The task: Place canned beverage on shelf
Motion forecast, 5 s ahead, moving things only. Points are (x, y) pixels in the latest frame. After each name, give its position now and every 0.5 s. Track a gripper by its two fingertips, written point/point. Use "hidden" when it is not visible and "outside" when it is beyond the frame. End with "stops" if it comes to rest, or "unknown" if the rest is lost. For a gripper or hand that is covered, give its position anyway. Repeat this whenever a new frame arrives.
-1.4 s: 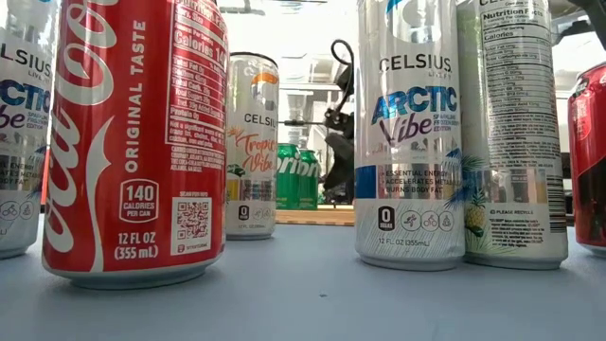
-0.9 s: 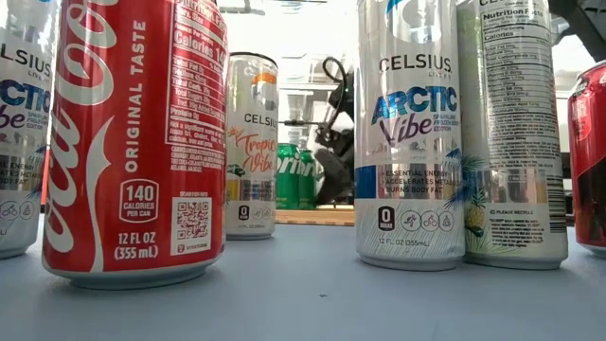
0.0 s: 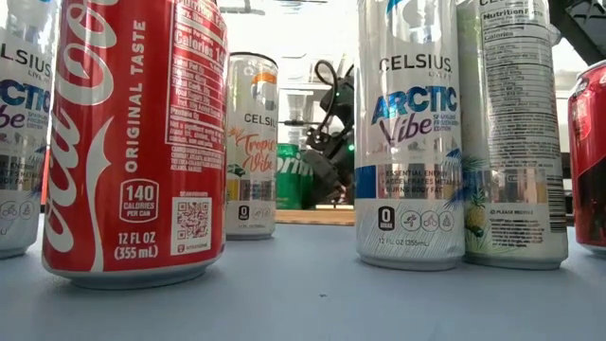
robot's right gripper: (306, 203)/(306, 203) (321, 187)/(321, 187) (313, 141)/(322, 144) (309, 165)/(318, 167) (302, 171)/(309, 172) (300, 167)/(307, 170) (305, 174)/(311, 177) (314, 190)/(320, 191) (308, 194)/(313, 195) (302, 190)/(307, 192) (314, 181)/(318, 183)

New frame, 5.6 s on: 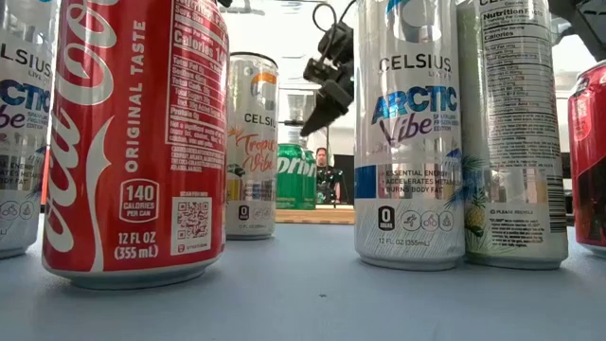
robot's left gripper: outside outside outside outside outside outside outside outside stops
robot's right gripper: (303, 130)/(304, 132) (301, 153)/(301, 154) (299, 161)/(300, 163) (299, 168)/(301, 167) (296, 164)/(299, 163) (286, 166)/(291, 167) (297, 169)/(302, 170) (299, 156)/(302, 161) (317, 159)/(322, 163) (312, 173)/(317, 174) (308, 167)/(310, 168)

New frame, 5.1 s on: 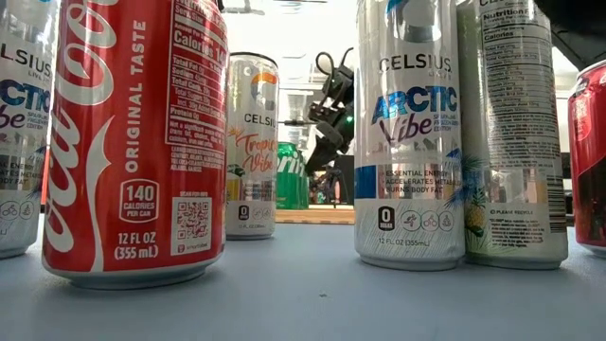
robot's left gripper: (225, 2)/outside (226, 2)/outside outside outside outside outside outside outside outside outside outside
robot's right gripper: (306, 168)/(307, 168) (315, 173)/(317, 173) (326, 124)/(327, 126) (289, 134)/(289, 134) (270, 179)/(270, 179) (280, 187)/(280, 187) (285, 190)/(285, 190) (288, 192)/(288, 192) (296, 177)/(296, 177) (371, 111)/(370, 118) (448, 19)/(436, 46)

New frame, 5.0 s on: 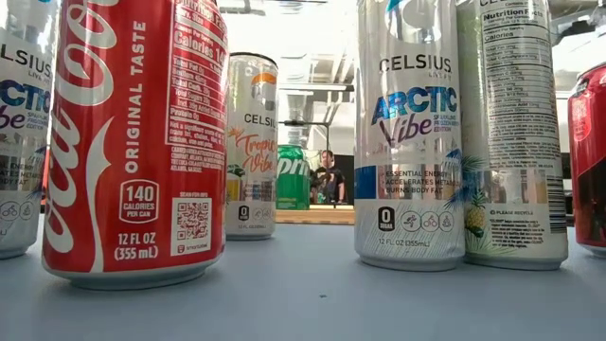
robot's left gripper: outside outside outside outside (180, 9)/outside (175, 55)/(136, 26) (174, 89)/(136, 63) (178, 56)/(165, 20) (176, 60)/(156, 28) (174, 73)/(152, 39) (162, 86)/(141, 60)
robot's right gripper: (448, 19)/(436, 46) (415, 33)/(402, 57) (291, 11)/(287, 39) (277, 4)/(273, 41) outside outside outside outside outside outside outside

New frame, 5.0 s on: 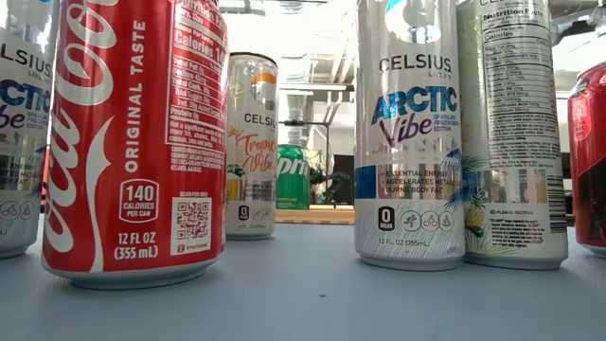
robot's left gripper: (162, 86)/(141, 60) (151, 85)/(130, 60) (146, 85)/(127, 60) (150, 91)/(122, 49) (154, 84)/(120, 46) (161, 102)/(130, 66) (162, 105)/(137, 74) (154, 100)/(135, 78) (145, 98)/(125, 74) (144, 74)/(92, 43) (132, 71)/(53, 30)

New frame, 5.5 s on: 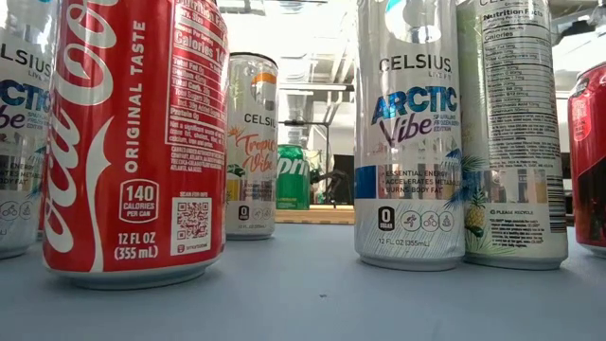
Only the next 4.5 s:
red Coca-Cola can: hidden hidden hidden hidden hidden hidden hidden (298, 83) (331, 131) (328, 169)
robot's left gripper: (123, 78)/(30, 39) (134, 73)/(53, 45) (140, 83)/(62, 50) (141, 108)/(59, 73) (140, 107)/(87, 80) (159, 88)/(122, 62) (233, 38)/(224, 11) (304, 54)/(305, 41) (333, 100)/(335, 96) (332, 142)/(333, 141)

